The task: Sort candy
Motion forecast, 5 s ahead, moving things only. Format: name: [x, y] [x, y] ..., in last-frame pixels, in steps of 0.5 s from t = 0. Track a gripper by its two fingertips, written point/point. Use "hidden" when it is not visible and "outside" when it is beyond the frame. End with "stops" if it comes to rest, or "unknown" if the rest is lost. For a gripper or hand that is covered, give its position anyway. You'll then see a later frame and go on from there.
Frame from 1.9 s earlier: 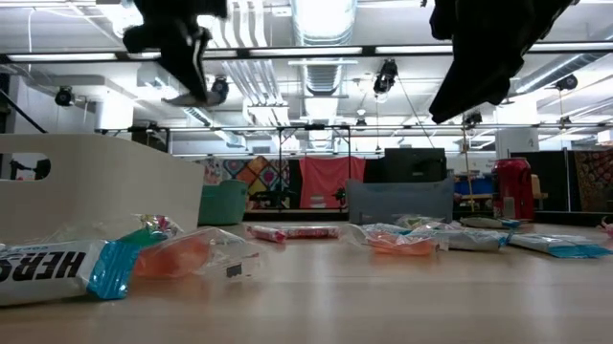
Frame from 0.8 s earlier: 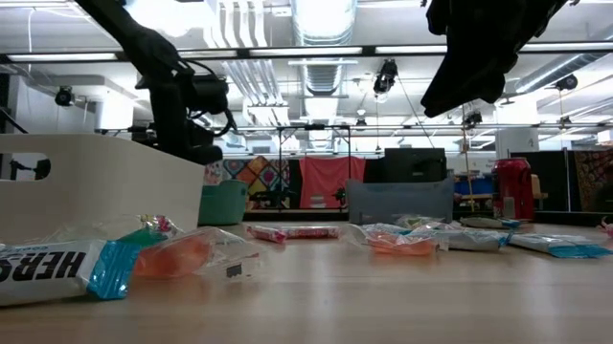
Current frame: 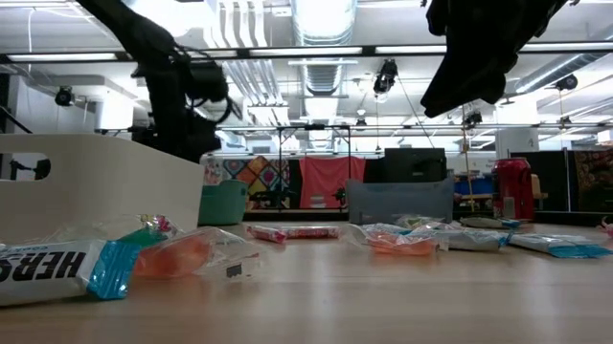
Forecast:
pink wrapped candy: [607, 227] [607, 227] [607, 227] [607, 227] [607, 227] [598, 223] [590, 218] [486, 152] [367, 100] [384, 142] [403, 169]
robot's left gripper: [179, 182]/[190, 185] [211, 118]/[219, 114] [221, 70]/[225, 62] [221, 67]/[224, 58] [224, 78]/[228, 71] [225, 82]/[229, 76] [225, 82]/[230, 75] [226, 80]/[230, 73] [224, 76]/[227, 67] stops
robot's right gripper: [426, 105]/[429, 114] [428, 105]/[432, 115] [505, 143]/[507, 151] [591, 164]/[589, 166] outside outside outside/[611, 228] [481, 145]/[481, 145] [348, 79]/[348, 79] [384, 136]/[385, 136] [408, 172]/[408, 172]

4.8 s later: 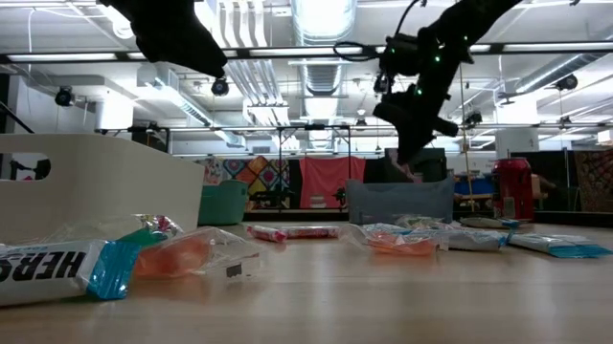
robot's left gripper: [222, 73]/[225, 64] [222, 73]/[224, 65] [221, 74]/[225, 64] [232, 92]/[236, 86] [264, 104]/[264, 98] [205, 85]/[185, 68] [205, 100]/[182, 88] [207, 51]/[186, 45] [208, 14]/outside [214, 25]/[209, 13] [218, 14]/outside
robot's right gripper: [403, 162]/[404, 162] [409, 177]/[412, 177] [392, 160]/[402, 163] [388, 103]/[394, 110] [451, 105]/[450, 115] [488, 100]/[484, 111] [476, 124]/[469, 138] [468, 202]/[455, 200] [466, 233]/[459, 227] [467, 254]/[463, 246] [468, 237]/[467, 236]

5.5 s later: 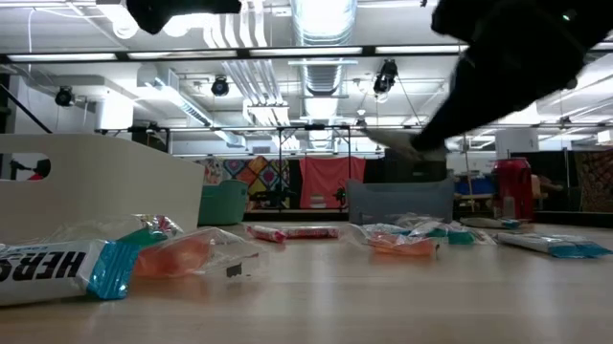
white and blue Hershey's bar: [404, 143] [370, 89] [343, 47] [342, 52] [296, 77] [250, 102] [222, 117] hidden hidden hidden hidden
robot's left gripper: [239, 5]/outside [292, 22]/[298, 2] [313, 41]/[325, 24] [319, 35]/[320, 33] [318, 28]/[318, 28] [267, 51]/[268, 51] [190, 124]/[190, 124] [177, 167]/[179, 168] [178, 171]/[186, 175] [213, 132]/[221, 133] [234, 68]/[239, 66]
robot's right gripper: [415, 142]/[415, 142] [357, 50]/[358, 51] [354, 44]/[354, 44] [354, 45]/[354, 45] [353, 38]/[356, 41] [375, 32]/[380, 41] [375, 48]/[381, 55] [377, 56]/[384, 64] [377, 58]/[385, 67] [422, 87]/[427, 108] outside

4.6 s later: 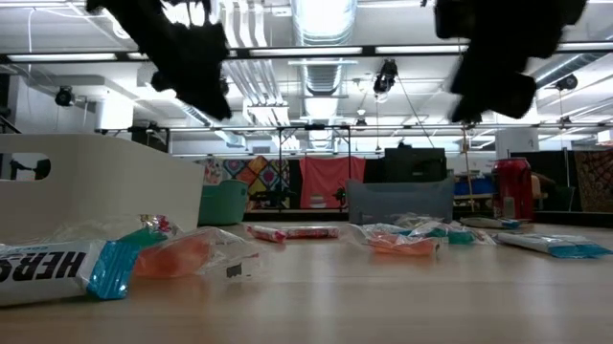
pink wrapped candy: hidden hidden hidden hidden hidden hidden hidden hidden [393, 104] [391, 146] [380, 186]
robot's left gripper: [222, 117]/[229, 116] [234, 67]/[239, 65] [233, 69]/[238, 68] [233, 69]/[238, 68] [233, 69]/[238, 68] [234, 68]/[240, 66] [239, 78]/[245, 77] [247, 70]/[254, 68] [249, 66]/[256, 63] stops
robot's right gripper: [459, 96]/[460, 120] outside outside outside outside outside outside [535, 117]/[535, 118] [399, 96]/[399, 96] [392, 143]/[392, 143] [383, 186]/[384, 186]

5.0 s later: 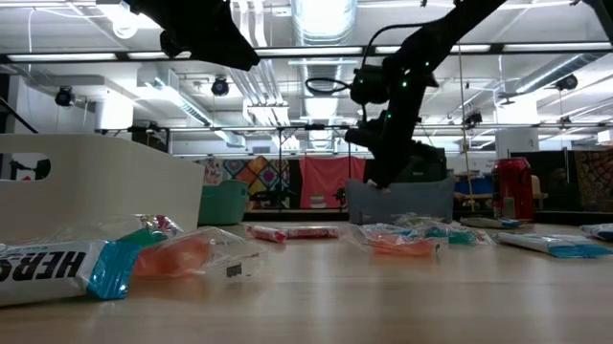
green candy in clear wrapper: [125, 237] [125, 237] [125, 237] [125, 237] [125, 237] [125, 237] [125, 237] [125, 239] [134, 239] [150, 199] [135, 111]
robot's left gripper: [249, 65]/[257, 62] [248, 69]/[255, 66] [248, 69]/[255, 66] [251, 69]/[256, 62] [247, 64]/[246, 47] [223, 97]/[201, 76] [206, 198]/[172, 204] [188, 224]/[150, 231] [175, 229]/[163, 231] [190, 174]/[189, 174] [187, 33]/[187, 33]
robot's right gripper: [383, 186]/[384, 186] [387, 198]/[387, 198] [391, 202]/[394, 201] [389, 183]/[401, 183] [386, 108]/[395, 112] [414, 80]/[418, 88] [419, 83]/[422, 91] stops

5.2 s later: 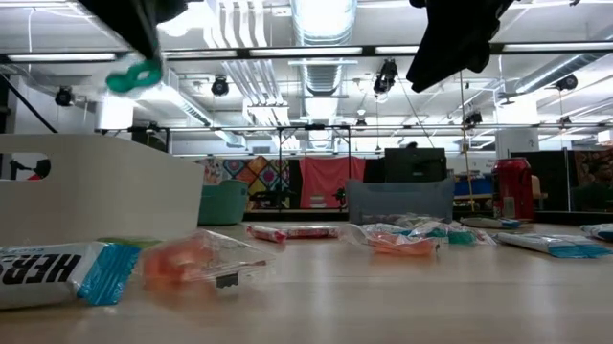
robot's left gripper: [154, 61]/[154, 61] [125, 172]/[125, 172] [131, 170]/[128, 171] [162, 143]/[156, 146] [197, 106]/[190, 107] [217, 37]/[207, 34] [228, 51]/[222, 51] [228, 58]/[224, 60] [228, 58]/[224, 60] [227, 60]/[224, 61] [236, 55]/[232, 54]
robot's right gripper: [412, 81]/[416, 90] [409, 83]/[413, 92] [408, 87]/[413, 96] [414, 91]/[422, 103] [448, 141]/[456, 153] [535, 174]/[546, 180] [538, 193]/[566, 198] [542, 235]/[578, 236] [524, 211]/[557, 213] [523, 230]/[556, 229] [528, 245]/[550, 240]

